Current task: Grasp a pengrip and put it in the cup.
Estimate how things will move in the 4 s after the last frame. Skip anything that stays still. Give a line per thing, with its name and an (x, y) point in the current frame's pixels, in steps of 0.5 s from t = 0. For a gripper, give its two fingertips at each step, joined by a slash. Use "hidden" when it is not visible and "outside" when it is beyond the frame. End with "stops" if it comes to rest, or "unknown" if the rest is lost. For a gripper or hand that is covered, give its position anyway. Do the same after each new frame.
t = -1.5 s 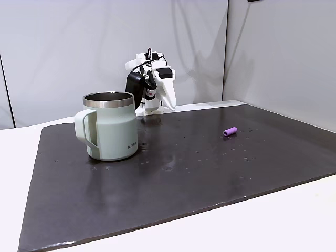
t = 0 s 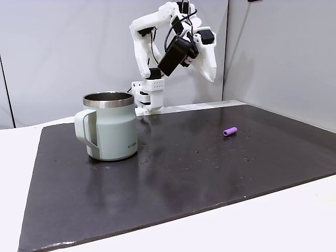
purple pen grip: (230, 131) (230, 131) (230, 131) (227, 127) (212, 105) (196, 83) (155, 64) (117, 60) (112, 74)
white robot gripper: (213, 82)/(211, 81) (234, 102)/(223, 103) (237, 129)/(224, 125) (235, 131)/(222, 126) (218, 108)/(209, 104) (201, 84)/(195, 82) (159, 66)/(155, 63) (120, 58)/(118, 54) (112, 60)/(111, 54)

